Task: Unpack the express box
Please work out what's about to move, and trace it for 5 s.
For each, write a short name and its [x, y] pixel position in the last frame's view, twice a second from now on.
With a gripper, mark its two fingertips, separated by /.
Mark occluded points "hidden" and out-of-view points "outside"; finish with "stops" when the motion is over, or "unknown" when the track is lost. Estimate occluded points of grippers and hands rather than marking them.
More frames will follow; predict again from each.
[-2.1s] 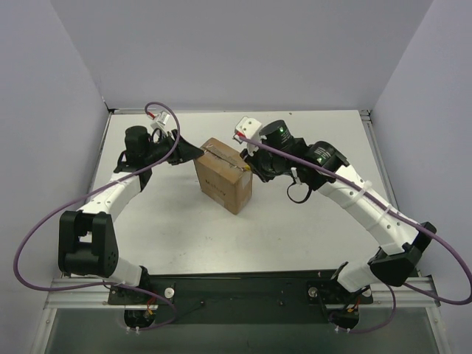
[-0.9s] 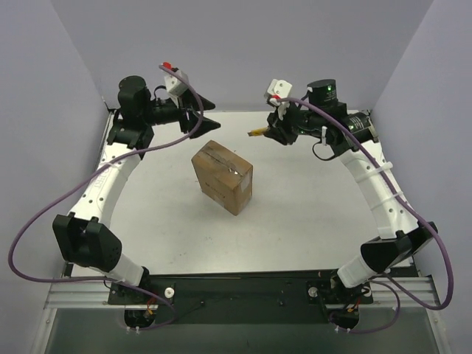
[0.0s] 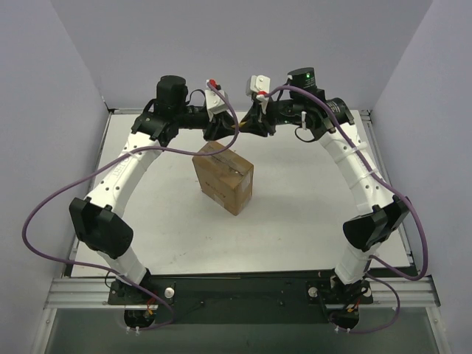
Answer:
yellow utility knife: [243, 125] [244, 124] [245, 123] [246, 122] [246, 122] [251, 125] [278, 144] [266, 167] [244, 153] [256, 134] [287, 121]
robot's left gripper: [238, 123]/[239, 131] [241, 132]/[241, 133] [244, 126]/[244, 127] [246, 129]/[246, 130] [247, 129]/[247, 130] [247, 127]/[247, 131] [192, 116]/[200, 122] [192, 142]/[199, 147] [187, 157]/[194, 162] [183, 176]/[183, 176] [220, 215]/[220, 215]
robot's right gripper: [240, 129]/[241, 123] [245, 128]/[249, 118] [246, 125]/[251, 115] [245, 121]/[247, 116] [245, 123]/[247, 117] [246, 122]/[248, 118] [277, 146]/[281, 142] [263, 169]/[265, 164] [239, 158]/[241, 153] [254, 133]/[257, 129] [285, 114]/[290, 111]

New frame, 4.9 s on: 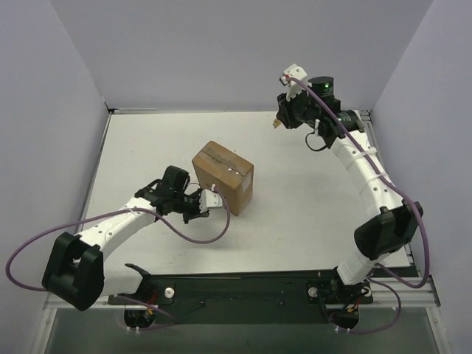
brown cardboard box: [223, 178] [225, 174] stops
yellow utility knife: [282, 118] [297, 129] [307, 126] [307, 125] [301, 125] [290, 124] [279, 132] [274, 136] stops
robot's left gripper: [209, 215]/[209, 215] [238, 206]/[238, 206] [246, 195]/[246, 195] [245, 195]/[245, 207] [253, 142]/[254, 163] [236, 141]/[240, 160] [233, 144]/[238, 162] [234, 145]/[239, 163] [235, 145]/[240, 163] [235, 145]/[240, 163] [242, 146]/[246, 165]
robot's right gripper: [278, 116]/[283, 113] [294, 126]/[299, 124] [311, 120]/[316, 119] [305, 123]/[310, 122] [310, 118]/[313, 120] [298, 115]/[299, 118] [279, 130]/[280, 133] [278, 131]/[279, 134] [277, 129]/[278, 132] [275, 132]/[277, 135] [274, 133]/[275, 136]

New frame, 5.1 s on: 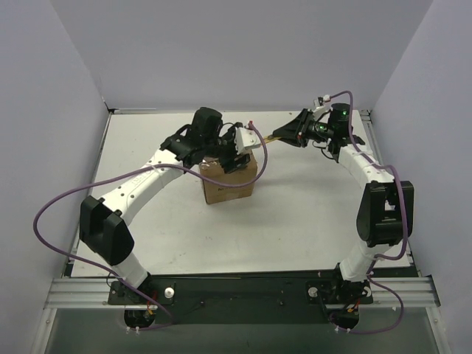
yellow utility knife: [271, 138] [273, 139] [273, 141] [273, 144] [275, 146] [274, 150] [274, 157] [271, 159] [267, 160] [262, 159] [260, 160]
robot's left gripper: [243, 147]/[248, 166] [248, 148]/[252, 167] [246, 146]/[250, 166] [243, 147]/[247, 167] [243, 145]/[246, 165] [242, 145]/[245, 165] [240, 144]/[244, 163] [240, 144]/[244, 163] [239, 147]/[243, 168] [247, 141]/[248, 160] [249, 154]/[249, 165]
robot's right gripper: [274, 133]/[275, 136] [274, 135]/[275, 138] [273, 137]/[274, 140] [272, 141]/[273, 144] [272, 144]/[273, 147] [271, 148]/[272, 151] [271, 155]/[272, 158] [272, 164]/[273, 167] [283, 160]/[285, 161] [269, 162]/[270, 156] [261, 164]/[261, 158]

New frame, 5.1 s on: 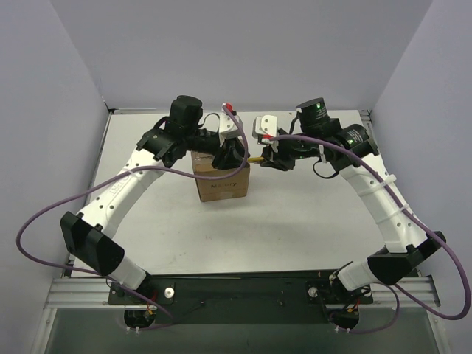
yellow utility knife: [260, 160] [260, 152] [264, 122] [263, 121] [261, 121] [269, 124] [283, 129] [272, 133] [264, 135] stops
robot's left gripper: [250, 156]/[250, 165] [254, 157]/[254, 158] [256, 134]/[256, 135] [258, 134]/[258, 134] [258, 133]/[258, 133] [253, 128]/[257, 136] [240, 136]/[247, 159] [237, 145]/[241, 168] stops
robot's right gripper: [261, 164]/[261, 157] [263, 156]/[266, 146] [266, 132]/[273, 123] [255, 129]/[260, 122] [254, 127]/[256, 124] [271, 114]/[274, 113] [278, 135]/[282, 137] [272, 129]/[275, 130] [264, 131]/[267, 132] stops

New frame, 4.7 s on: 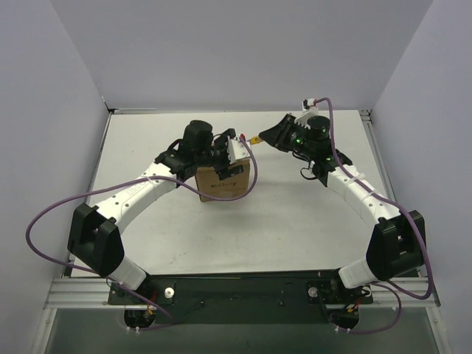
yellow utility knife: [261, 138] [263, 136] [261, 136] [260, 136] [262, 132] [259, 128] [255, 128] [256, 127] [255, 128] [258, 129] [260, 130]
robot's left gripper: [237, 147]/[242, 169] [238, 147]/[243, 169] [238, 146]/[243, 168] [236, 142]/[243, 163] [235, 141]/[243, 161] stops
robot's right gripper: [260, 134]/[264, 136] [262, 132]/[265, 134] [259, 132]/[262, 134] [257, 132]/[261, 133] [263, 128]/[266, 129] [258, 124]/[261, 126] [254, 124]/[257, 126] [255, 124]/[259, 125] [254, 126]/[257, 127] [255, 128]/[259, 129] [258, 128]/[261, 129]

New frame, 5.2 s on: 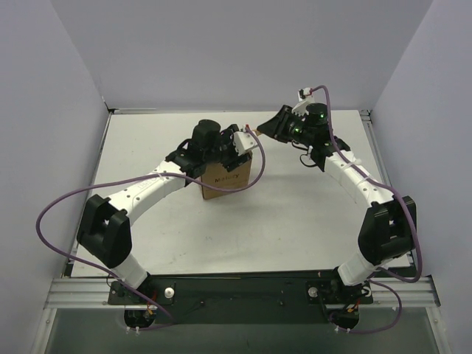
yellow utility knife: [260, 131] [263, 133] [266, 139] [283, 148] [266, 163] [253, 162] [245, 137] [262, 138] [266, 177] [254, 175] [256, 160]
robot's left gripper: [238, 142]/[246, 158] [238, 141]/[245, 157] [237, 138]/[245, 154] [249, 133]/[257, 152] [190, 113]/[190, 113] [198, 155]/[198, 155] [216, 175]/[216, 175] [199, 159]/[204, 167] [192, 113]/[202, 119] [200, 130]/[209, 133] [197, 149]/[205, 153]
robot's right gripper: [258, 129]/[262, 130] [260, 131]/[264, 132] [263, 135]/[267, 136] [282, 142]/[286, 142] [263, 172]/[266, 169] [248, 164]/[252, 161] [237, 140]/[241, 137] [261, 136]/[265, 133] [259, 182]/[262, 177] [246, 182]/[248, 177] [254, 160]/[257, 156]

